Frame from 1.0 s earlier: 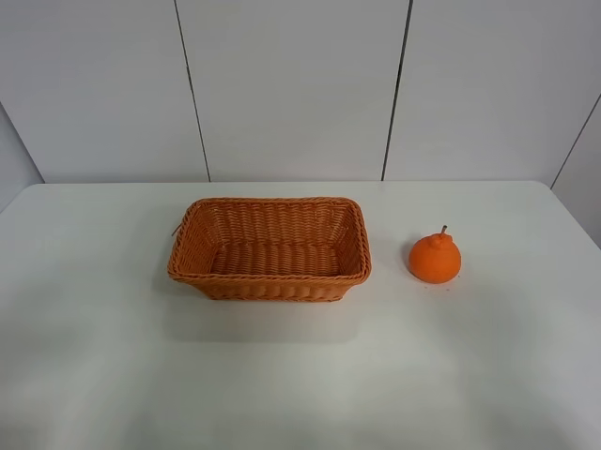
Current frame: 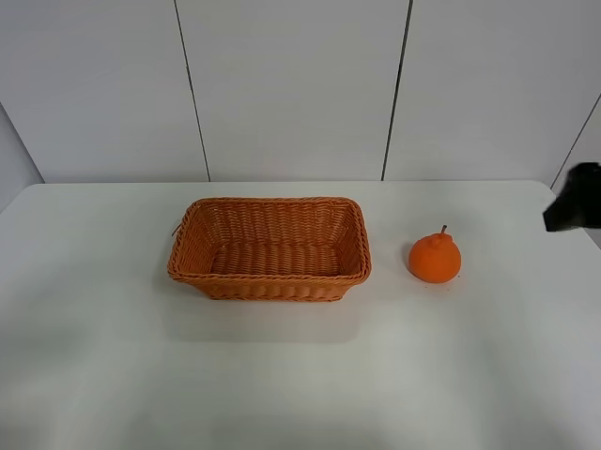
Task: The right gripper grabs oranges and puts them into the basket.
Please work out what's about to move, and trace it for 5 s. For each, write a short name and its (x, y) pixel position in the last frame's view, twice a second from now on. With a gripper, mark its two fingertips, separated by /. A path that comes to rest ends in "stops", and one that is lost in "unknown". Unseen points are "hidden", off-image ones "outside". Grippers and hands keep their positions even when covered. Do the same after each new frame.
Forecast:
orange with a stem: (435, 258) (435, 258) (435, 258) (435, 258) (436, 253) (440, 233) (443, 210) (418, 154) (295, 194) (270, 238) (263, 248)
black robot gripper: outside (439, 217)/(501, 213) (421, 240)/(477, 236) (412, 247)/(466, 242) (411, 243)/(462, 237) (423, 227)/(463, 217) (432, 206)/(463, 193) (407, 151)/(438, 137) (284, 190)/(311, 175) (251, 236)/(289, 218) (247, 184)/(301, 162)

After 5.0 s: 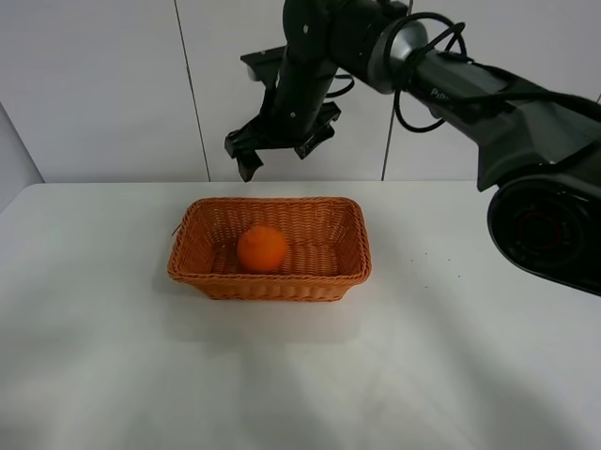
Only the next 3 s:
black robot gripper: (247, 180)/(302, 157) (365, 151)/(419, 142) (424, 145)/(480, 144) outside outside outside outside

